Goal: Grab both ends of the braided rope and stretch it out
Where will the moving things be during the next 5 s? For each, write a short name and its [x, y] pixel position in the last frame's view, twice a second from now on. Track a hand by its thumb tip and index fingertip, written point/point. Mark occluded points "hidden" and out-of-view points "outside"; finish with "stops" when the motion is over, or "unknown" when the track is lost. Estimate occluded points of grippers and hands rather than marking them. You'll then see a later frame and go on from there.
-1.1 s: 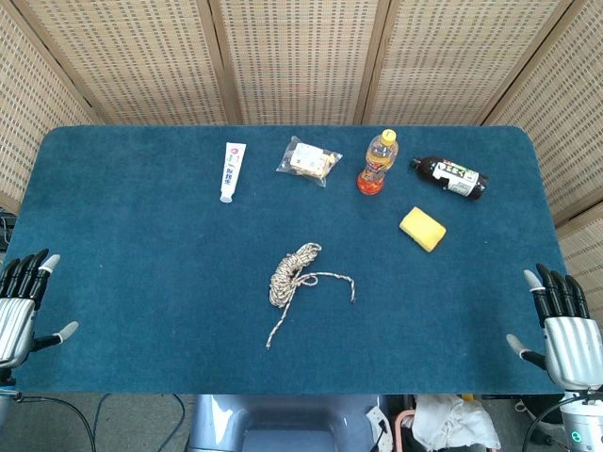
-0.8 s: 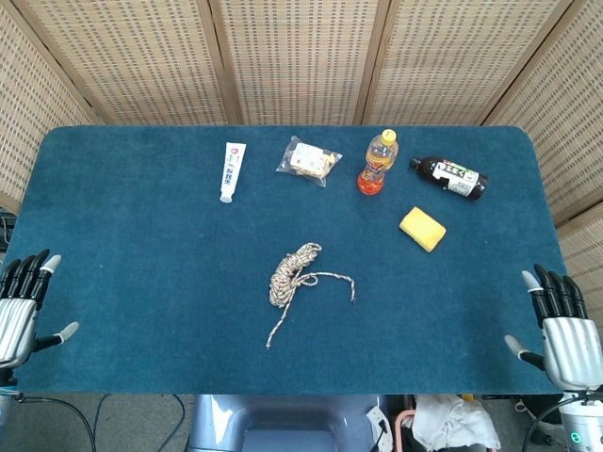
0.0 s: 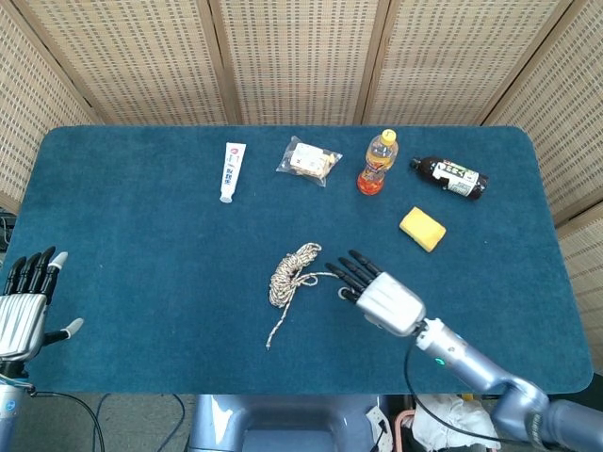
left robot hand: [81, 321]/[65, 253] [86, 318]/[73, 251] [88, 318]/[74, 251] [89, 319]/[77, 252] [90, 319]/[79, 252] [91, 319]/[79, 253] [96, 321]/[88, 255] [136, 323]/[141, 270] [236, 323]/[240, 318] [259, 331]/[264, 328] [272, 341]/[279, 339]
right robot hand: [344, 298]/[339, 291] [316, 297]/[312, 292] [325, 289]/[321, 285] [331, 288]/[327, 285] [336, 288]/[332, 285] [336, 287]/[333, 284] [336, 285]/[332, 282] [334, 285]/[330, 282] [333, 285]/[329, 282] stops

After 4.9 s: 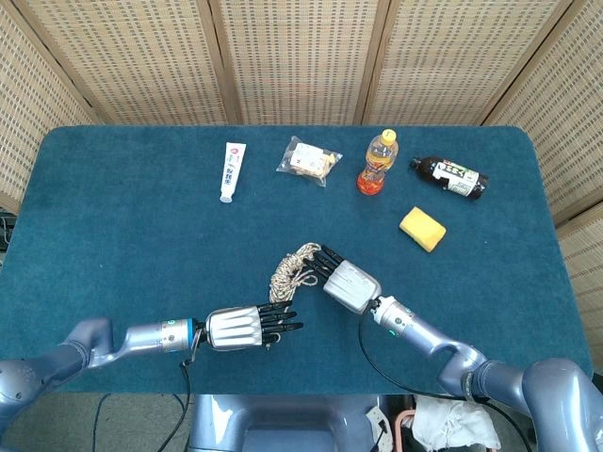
braided rope bundle: [294, 278] [294, 278] [294, 278] [294, 278] [294, 278] [294, 276] [290, 276] [273, 279] [259, 279] [252, 276] [251, 275]
left robot hand: [270, 341]/[277, 338] [279, 343]/[285, 342] [278, 342]/[282, 341] [280, 343]/[284, 342] [280, 343]/[284, 342] [275, 335]/[280, 334] [251, 312]/[256, 308] [203, 284]/[208, 278] [167, 255]/[171, 249] [127, 234]/[130, 226] [114, 244]/[119, 196]
right robot hand: [330, 282]/[326, 280] [331, 282]/[327, 279] [331, 282]/[327, 279] [332, 282]/[328, 279] [332, 282]/[328, 279] [332, 279]/[329, 276] [333, 277]/[329, 274] [335, 277]/[331, 273] [352, 272]/[349, 267] [386, 262]/[382, 256] [396, 258]/[387, 246]

